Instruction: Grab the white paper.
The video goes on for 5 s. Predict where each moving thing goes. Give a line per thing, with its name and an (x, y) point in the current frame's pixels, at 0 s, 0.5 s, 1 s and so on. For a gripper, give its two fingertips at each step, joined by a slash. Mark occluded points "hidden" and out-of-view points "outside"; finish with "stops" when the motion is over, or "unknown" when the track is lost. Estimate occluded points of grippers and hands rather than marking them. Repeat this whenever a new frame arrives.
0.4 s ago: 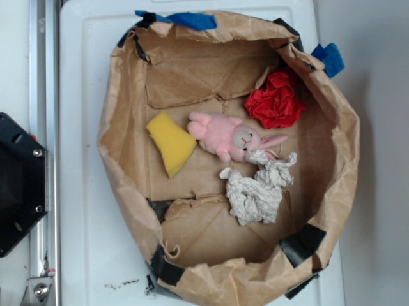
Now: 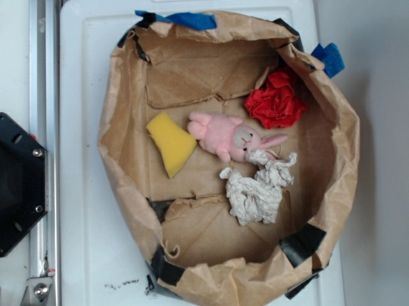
crumpled white paper: (259, 188) (259, 188) (259, 188) (259, 188) hidden (259, 188) (259, 188) (259, 188) (259, 188) (263, 190) (270, 190)
robot's right gripper: outside (63, 148)/(99, 236) (72, 156)/(122, 227) (131, 158)/(183, 218) (208, 152)/(264, 195) (196, 128)/(248, 170) (205, 127)/(254, 164) (212, 143)/(258, 178) (227, 155)/(275, 189) (237, 158)/(285, 192) (247, 157)/(292, 191)

